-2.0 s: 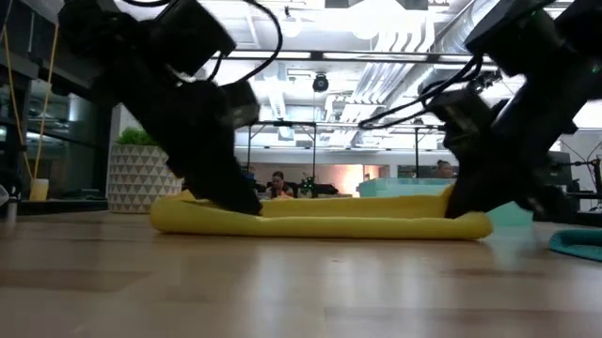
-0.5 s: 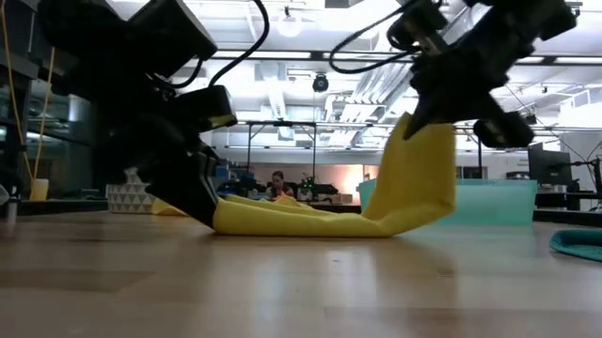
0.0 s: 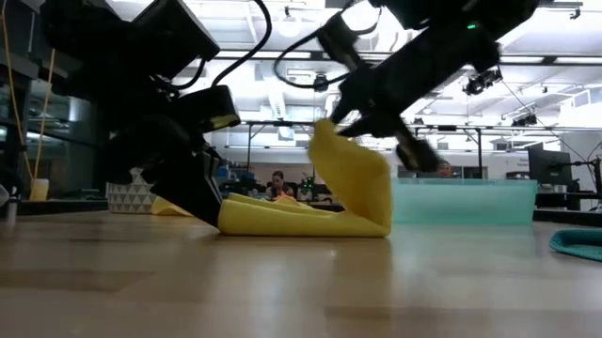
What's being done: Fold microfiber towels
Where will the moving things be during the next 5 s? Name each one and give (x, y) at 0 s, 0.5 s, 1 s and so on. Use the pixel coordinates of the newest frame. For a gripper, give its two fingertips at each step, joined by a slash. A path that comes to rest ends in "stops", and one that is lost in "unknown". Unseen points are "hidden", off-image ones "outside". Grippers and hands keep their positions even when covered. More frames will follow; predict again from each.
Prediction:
yellow microfiber towel: (329, 196) (310, 203) (307, 204) (304, 206) (302, 208) (301, 208) (301, 208) (294, 212) (310, 213) (312, 207) (317, 209)
robot's left gripper: (230, 207)/(230, 207) (241, 198)/(241, 198) (242, 196)/(242, 196) (244, 194)/(244, 194) (244, 193)/(244, 193) (219, 136)/(219, 136) (279, 107)/(279, 107) (245, 202)/(245, 202) (260, 213)/(260, 213) (263, 221)/(263, 221) (262, 222)/(262, 222)
robot's right gripper: (310, 146)/(310, 146) (276, 160)/(276, 160) (267, 161)/(267, 161) (266, 158)/(266, 158) (253, 134)/(265, 160) (333, 136)/(342, 156) (375, 170)/(390, 196) (373, 171)/(389, 196) (375, 175)/(392, 200) (352, 188)/(370, 218) (360, 171)/(377, 200)

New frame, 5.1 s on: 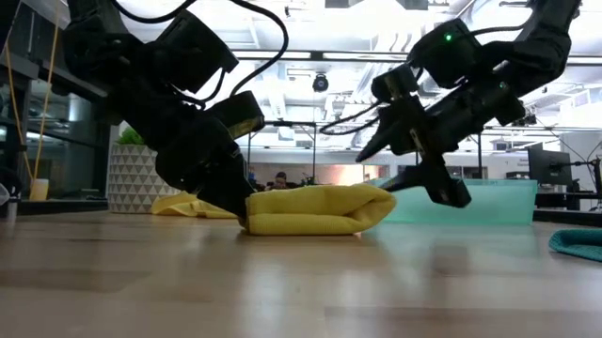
yellow microfiber towel: (318, 210) (318, 210) (318, 210) (318, 210) (318, 210) (329, 203) (357, 192) (423, 171) (423, 147) (435, 161) (448, 176)
robot's left gripper: (262, 222)/(262, 222) (262, 221)/(262, 221) (262, 221)/(262, 221) (263, 221)/(263, 221) (263, 221)/(263, 221) (263, 218)/(263, 218) (249, 64)/(249, 64) (235, 69)/(235, 69) (234, 89)/(234, 89) stops
robot's right gripper: (358, 162)/(374, 192) (369, 192)/(389, 219) (360, 171)/(387, 210) (343, 180)/(372, 225) (345, 185)/(370, 224) (361, 206)/(362, 207) (387, 156)/(387, 157) (444, 129)/(444, 129) (406, 98)/(406, 98) (418, 134)/(418, 134) (430, 155)/(430, 155)

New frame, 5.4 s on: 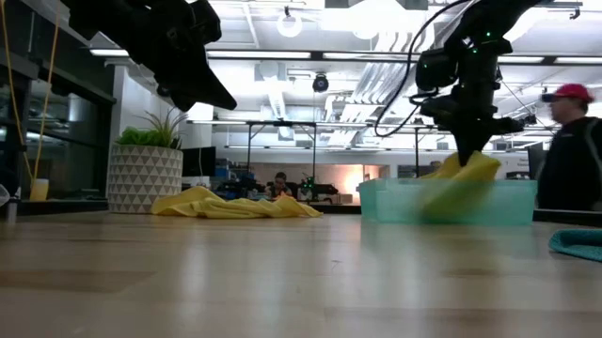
yellow microfiber towel: (458, 188) (469, 188) (477, 191) (481, 201) (483, 206) stops
gray waffle-weave towel: (2, 195) (2, 195) (2, 195) (2, 195) (2, 195) (2, 195) (2, 195) (2, 195) (2, 196) (2, 193) (31, 124)
robot's left gripper: (234, 88)/(234, 88) (235, 88)/(235, 88) (235, 88)/(235, 88) (235, 89)/(235, 89) (235, 89)/(235, 89) outside (210, 24)/outside outside outside outside (83, 28)/(82, 27)
robot's right gripper: (466, 166)/(466, 166) (481, 167)/(481, 167) (488, 168)/(488, 168) (482, 180)/(499, 177) (440, 164)/(460, 165) (366, 91)/(374, 104) (370, 23)/(372, 46) (375, 28)/(377, 51) (378, 32)/(379, 54) stops

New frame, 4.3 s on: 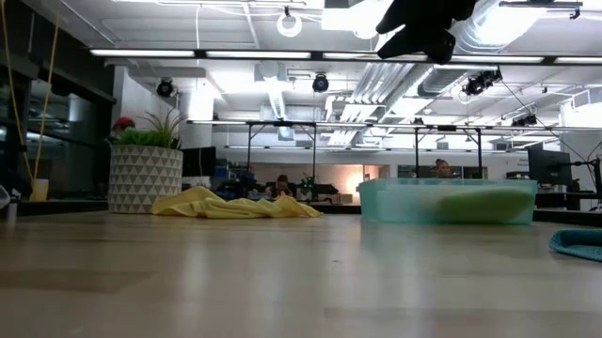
gray waffle-weave towel: (2, 197) (3, 187) (119, 124) (224, 180) (210, 196) (203, 202) (205, 203) (205, 203) (205, 203) (217, 185) (249, 146)
robot's left gripper: outside outside (240, 37)/(240, 37) outside (70, 53)/(70, 53) (91, 97)/(91, 97) (106, 94)/(106, 94) (104, 95)/(104, 95) (107, 96)/(107, 96) (115, 68)/(115, 68) outside
robot's right gripper: (378, 33)/(379, 55) (376, 34)/(379, 56) (375, 34)/(379, 56) (374, 33)/(378, 55) (365, 50)/(370, 67) (292, 133)/(297, 147) (272, 184)/(280, 194) (261, 202)/(269, 209) (260, 195)/(265, 200) (262, 170)/(262, 170) (335, 36)/(335, 36)

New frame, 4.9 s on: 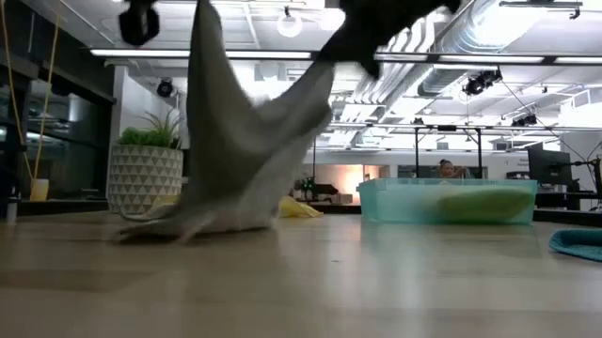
gray waffle-weave towel: (240, 150) (288, 127) (295, 109) (290, 100) (287, 93) (277, 100) (259, 159) (240, 162) (240, 195) (240, 210) (240, 213)
robot's left gripper: outside outside outside outside outside outside outside (58, 47)/(58, 47) (106, 152)/(106, 152) (127, 154)/(128, 154) (129, 164)/(129, 164)
robot's right gripper: (318, 59)/(318, 59) outside outside outside outside outside (524, 68)/(524, 68) (416, 97)/(416, 97) (382, 163)/(382, 163) (381, 185)/(381, 185) (379, 183)/(379, 183)

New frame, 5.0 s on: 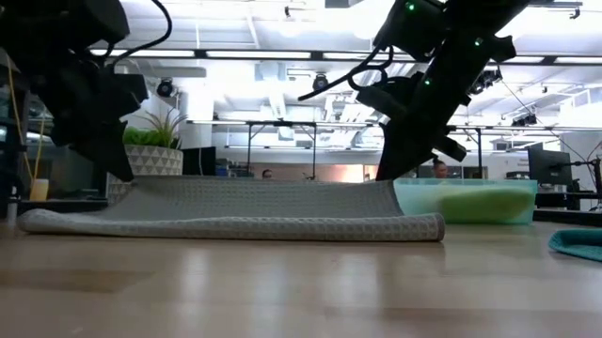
gray waffle-weave towel: (240, 213) (237, 220) (233, 226) (233, 226) (233, 226) (233, 226) (231, 225) stops
robot's left gripper: (129, 164)/(129, 164) (132, 164)/(138, 166) (128, 131)/(125, 119) (149, 158)/(157, 153) (147, 186)/(158, 183) (149, 194)/(159, 193) (149, 193)/(149, 193) (148, 166)/(148, 166) (138, 173)/(138, 173) (142, 180)/(144, 179) (166, 149)/(173, 143)
robot's right gripper: (379, 183)/(379, 183) (371, 180)/(385, 185) (402, 147)/(414, 158) (410, 158)/(425, 177) (409, 158)/(423, 177) (409, 158)/(423, 177) (405, 158)/(421, 176) (405, 158)/(421, 176) (403, 158)/(419, 176) (399, 156)/(416, 174) (385, 143)/(401, 163)

